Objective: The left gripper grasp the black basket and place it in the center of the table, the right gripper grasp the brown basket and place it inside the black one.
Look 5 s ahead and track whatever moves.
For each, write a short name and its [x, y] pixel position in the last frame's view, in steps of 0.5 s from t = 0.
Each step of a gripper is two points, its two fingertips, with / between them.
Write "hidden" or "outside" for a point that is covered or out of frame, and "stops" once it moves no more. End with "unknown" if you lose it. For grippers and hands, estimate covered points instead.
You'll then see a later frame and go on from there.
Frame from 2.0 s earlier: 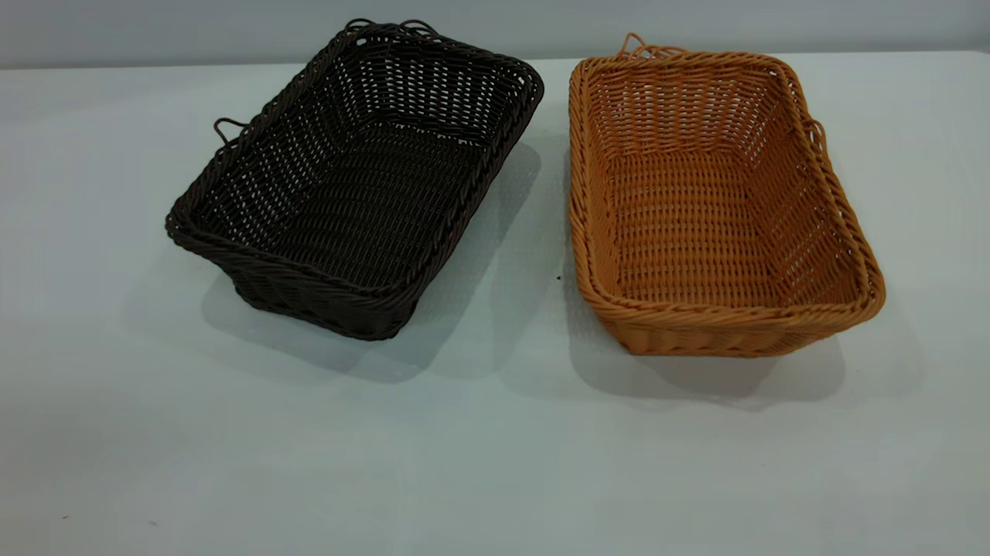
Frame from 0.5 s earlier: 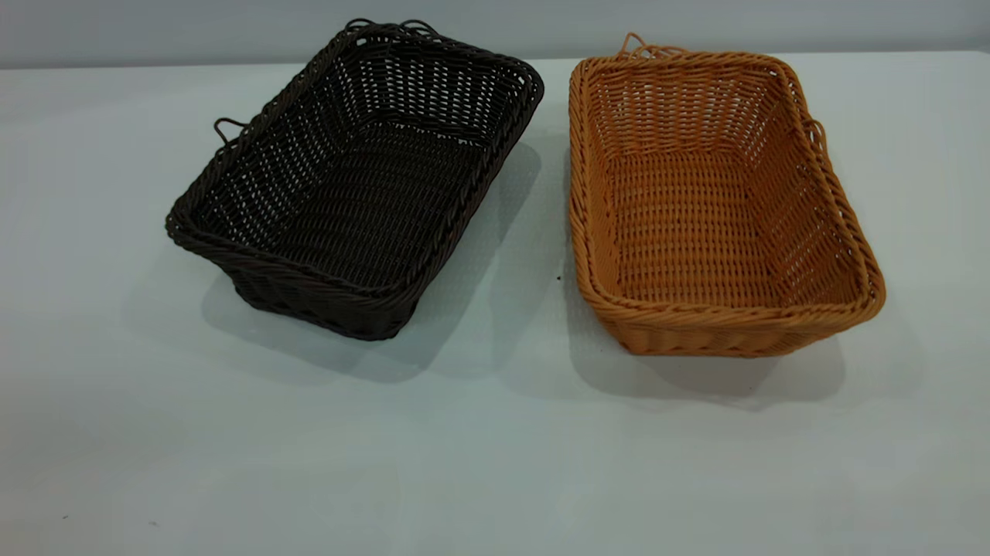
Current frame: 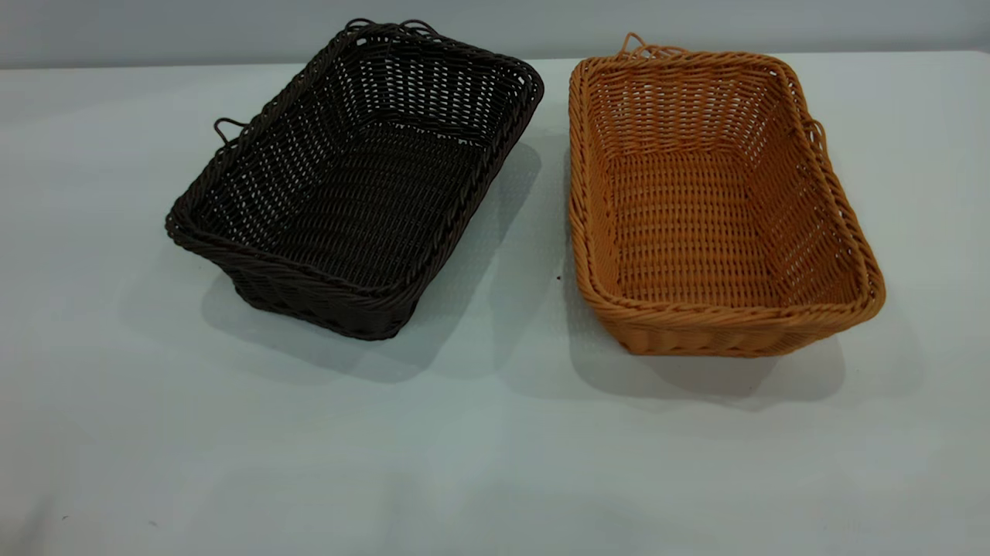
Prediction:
black wicker basket: [357, 182] [357, 182] [357, 182] [357, 180] [345, 129] [334, 77] [320, 65] [294, 86] [370, 179] [436, 268] [444, 264]
brown wicker basket: [716, 202] [716, 202] [716, 202] [716, 202] [716, 202] [716, 202] [736, 179] [798, 104] [808, 59] [802, 55] [793, 55]
robot's left gripper: outside outside [275, 36]/[330, 44] [322, 109]/[369, 121] [358, 105]/[374, 110] outside outside outside [448, 59]/[450, 68] [560, 176]/[560, 189] [542, 53]/[562, 97]
robot's right gripper: outside outside outside outside [898, 128]/[969, 211] [763, 257]/[800, 333] [717, 297]/[742, 349] [810, 208]/[819, 231] [896, 108]/[910, 129] [910, 118]/[926, 138] [917, 113]/[933, 132]

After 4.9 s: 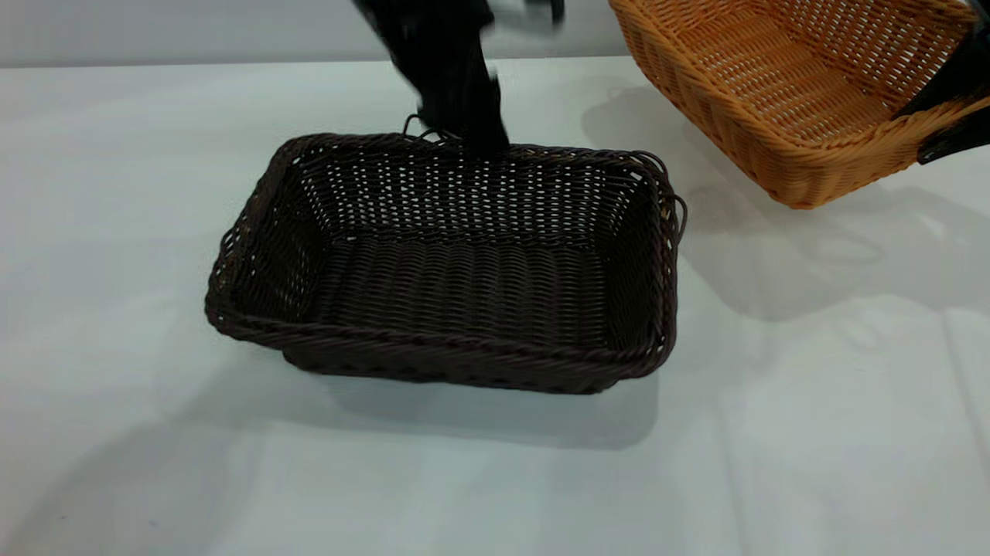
brown wicker basket: [798, 57] [767, 44] [461, 182] [437, 207] [448, 216] [459, 224] stops
robot's left gripper: [556, 93]/[571, 137] outside outside outside outside outside outside outside outside outside outside
robot's right gripper: [912, 118]/[927, 138] [937, 79]/[958, 95] [697, 186]/[720, 192] [633, 203]/[655, 205] [629, 223]/[653, 225] [661, 226]/[729, 217] [700, 44]/[770, 34] outside outside outside outside

